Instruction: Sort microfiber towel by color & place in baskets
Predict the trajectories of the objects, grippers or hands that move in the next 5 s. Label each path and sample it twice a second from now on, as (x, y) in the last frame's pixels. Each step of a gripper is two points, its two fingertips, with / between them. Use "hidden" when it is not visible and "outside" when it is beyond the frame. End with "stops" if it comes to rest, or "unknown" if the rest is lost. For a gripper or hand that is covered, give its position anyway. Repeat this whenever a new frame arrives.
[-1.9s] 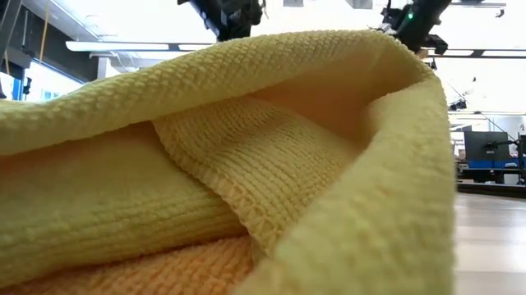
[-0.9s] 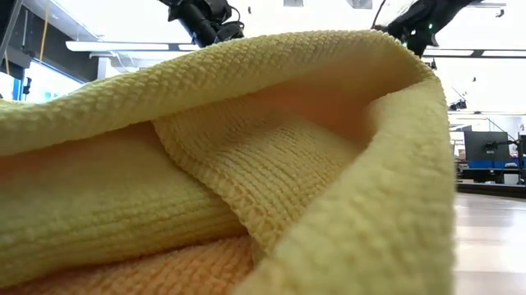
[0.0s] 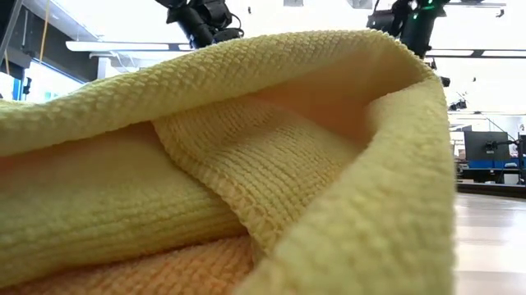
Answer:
right gripper: (388, 111)/(413, 117) (366, 147)/(386, 154) (370, 156)/(376, 158) (380, 126)/(386, 128) (382, 88)/(387, 91) (413, 13)/(419, 15) (396, 88)/(403, 90) (382, 112)/(395, 117) (386, 108)/(404, 114) (381, 120)/(398, 126) (372, 137)/(387, 142)

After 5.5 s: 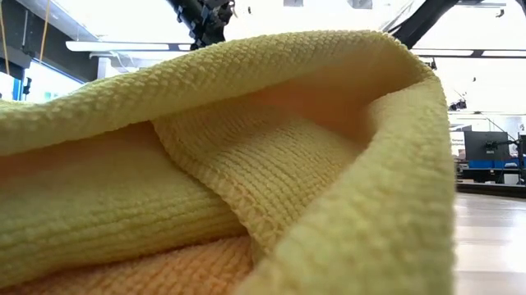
left gripper: (227, 90)/(235, 88) (228, 89)/(236, 87) (228, 88)/(237, 86) (229, 88)/(238, 85) (231, 85)/(240, 82) (233, 80)/(243, 77) (224, 75)/(239, 71) (175, 87)/(195, 85) (146, 127)/(168, 125) (138, 160)/(156, 158) (146, 156)/(158, 154)
right gripper: (363, 154)/(376, 158) (373, 139)/(386, 143) (372, 137)/(385, 142) (369, 139)/(382, 144) (382, 119)/(395, 124) (394, 98)/(407, 105) (384, 86)/(393, 94) (380, 84)/(388, 91) (375, 85)/(383, 93) stops

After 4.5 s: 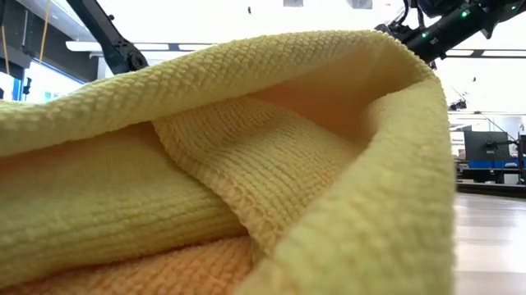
left gripper: (138, 160)/(156, 158) (146, 156)/(158, 154) (167, 115)/(177, 113) (232, 75)/(242, 71) (242, 92)/(253, 88) (256, 111)/(268, 108) (263, 151)/(276, 148) (267, 149)/(278, 147) (264, 118)/(276, 115) (253, 143)/(265, 141) (251, 143)/(263, 141)
right gripper: (373, 86)/(381, 93) (375, 87)/(383, 94) (383, 92)/(391, 98) stops

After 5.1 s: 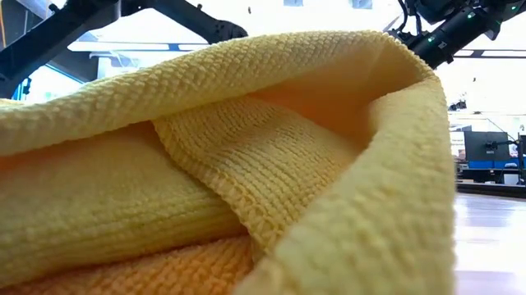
yellow microfiber towel: (226, 160) (226, 160) (226, 160) (226, 160) (226, 160) (226, 160) (226, 160) (226, 160) (226, 159) (218, 144) (197, 108)
left gripper: (251, 141)/(263, 139) (256, 149)/(268, 147) (261, 157)/(272, 155) (268, 151)/(279, 149) (281, 111)/(294, 107) (291, 90)/(306, 86) (272, 78)/(285, 74) (214, 62)/(221, 59) (154, 41)/(160, 37) (133, 41)/(140, 37) (111, 53)/(117, 49)
right gripper: (383, 92)/(391, 98) (383, 92)/(391, 98) (383, 92)/(391, 98) (383, 92)/(391, 98) (383, 92)/(391, 98) (379, 82)/(388, 90) (360, 40)/(369, 47) (322, 0)/(330, 6) (275, 14)/(299, 27) (261, 27)/(293, 41) (259, 8)/(276, 12)

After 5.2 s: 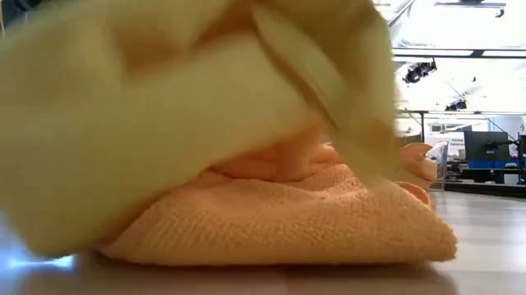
yellow microfiber towel: (189, 94) (261, 4) (256, 53) (245, 107) hidden hidden hidden hidden hidden hidden hidden
left gripper: (103, 57)/(108, 54) (123, 83)/(129, 79) (201, 74)/(206, 69) (201, 77)/(206, 72) (177, 59)/(181, 53) (158, 61)/(161, 55) (141, 64)/(143, 58) (135, 70)/(137, 63) stops
right gripper: (259, 0)/(270, 0) (275, 0)/(284, 0) (279, 14)/(285, 18) (254, 79)/(259, 83) (243, 116)/(248, 119) (243, 121)/(249, 124) (247, 130)/(253, 133) (262, 154)/(269, 157) (251, 135)/(265, 140) (242, 99)/(258, 107) (234, 133)/(251, 141)

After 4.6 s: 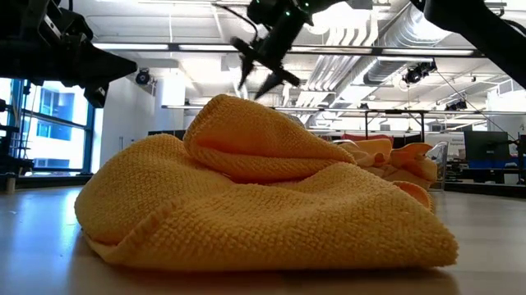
right gripper: (238, 90)/(254, 100) (233, 143)/(250, 151) (220, 135)/(238, 142) (224, 140)/(241, 146) (233, 150)/(249, 154) (242, 159)/(256, 162) (220, 137)/(237, 144) (219, 147)/(237, 153) (219, 118)/(239, 123) (215, 61)/(238, 72) (212, 16)/(242, 34)

